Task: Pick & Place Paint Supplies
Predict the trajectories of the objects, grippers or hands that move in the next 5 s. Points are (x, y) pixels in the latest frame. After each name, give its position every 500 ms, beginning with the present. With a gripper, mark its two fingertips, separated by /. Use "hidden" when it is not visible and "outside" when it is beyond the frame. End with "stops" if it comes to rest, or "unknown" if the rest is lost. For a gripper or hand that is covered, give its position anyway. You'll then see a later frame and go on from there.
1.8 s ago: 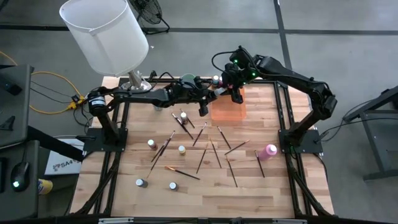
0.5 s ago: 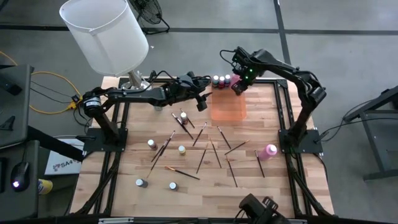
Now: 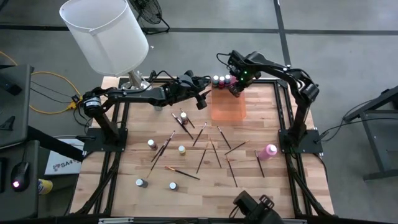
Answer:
robot's left gripper: (206, 81)/(210, 89) (206, 81)/(210, 89) (206, 79)/(209, 87) (200, 73)/(205, 82) (189, 77)/(193, 85) (178, 94)/(182, 102) (181, 105)/(183, 113) (176, 101)/(179, 108) (180, 108)/(182, 115) (183, 110)/(182, 118) (185, 112)/(184, 120)
robot's right gripper: (238, 91)/(242, 89) (238, 89)/(241, 87) (237, 90)/(242, 87) (238, 88)/(243, 85) (241, 84)/(246, 81) (242, 84)/(246, 81) (244, 97)/(246, 92) (248, 123)/(248, 119) stops

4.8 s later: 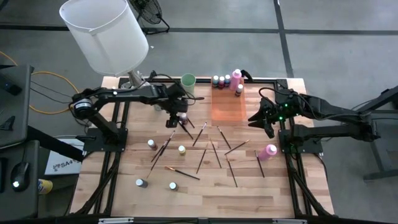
small purple paint bottle: (184, 118) (187, 115) (190, 112) (199, 104) (212, 93) (217, 91) hidden hidden hidden hidden hidden
robot's left gripper: (184, 112)/(183, 120) (186, 112)/(184, 119) (185, 113)/(184, 118) (199, 96)/(199, 100) (214, 86)/(215, 91) (216, 86)/(217, 90) (213, 82)/(215, 86) (212, 85)/(215, 88) (213, 84)/(216, 87) (214, 85)/(216, 89) (216, 78)/(219, 82)

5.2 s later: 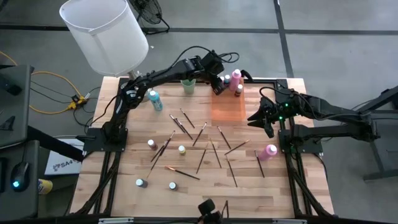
robot's left gripper: (218, 79)/(220, 82) (215, 89)/(217, 93) (214, 86)/(216, 89) (213, 85)/(216, 88) (212, 83)/(217, 89) (213, 80)/(217, 86) (215, 82)/(218, 89) (207, 97)/(209, 105) (191, 114)/(194, 122) (179, 131)/(180, 140) (178, 143)/(175, 153)

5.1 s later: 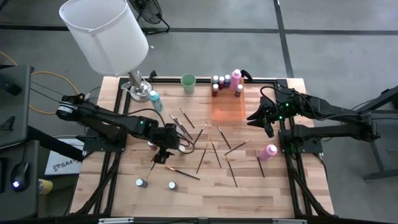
small yellow paint bottle: (182, 151) (182, 151) (182, 151) (183, 150) (190, 144) (206, 121) (224, 102) hidden hidden hidden hidden
robot's left gripper: (178, 143)/(175, 153) (183, 142)/(180, 154) (184, 143)/(182, 153) (183, 146)/(183, 150) (191, 139)/(191, 144) (207, 113)/(209, 118) (223, 95)/(225, 99) (221, 87)/(223, 91) stops

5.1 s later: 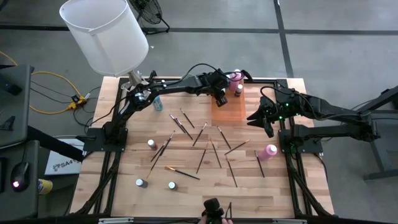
robot's left gripper: (220, 88)/(222, 92) (219, 87)/(221, 91) (218, 87)/(221, 93) (220, 83)/(223, 90) (221, 78)/(225, 85) (222, 69)/(226, 77) (210, 88)/(213, 96) (168, 119)/(174, 125) (142, 133)/(148, 138) (141, 138)/(147, 145) (141, 138)/(146, 145)

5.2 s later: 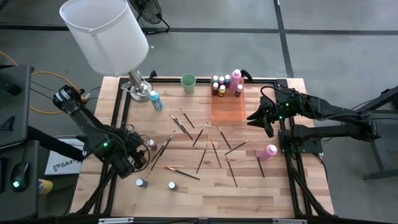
small red paint bottle: (152, 145) (152, 145) (152, 145) (152, 145) hidden hidden hidden hidden (177, 132) (205, 112) (217, 100)
robot's left gripper: (142, 144)/(147, 151) (143, 148)/(147, 155) (145, 144)/(148, 156) (147, 137)/(152, 148) (149, 138)/(155, 148) (150, 139)/(155, 147) (151, 141)/(154, 145) (154, 138)/(156, 142) (173, 126)/(176, 131) (204, 105)/(206, 109) (215, 93)/(217, 97)

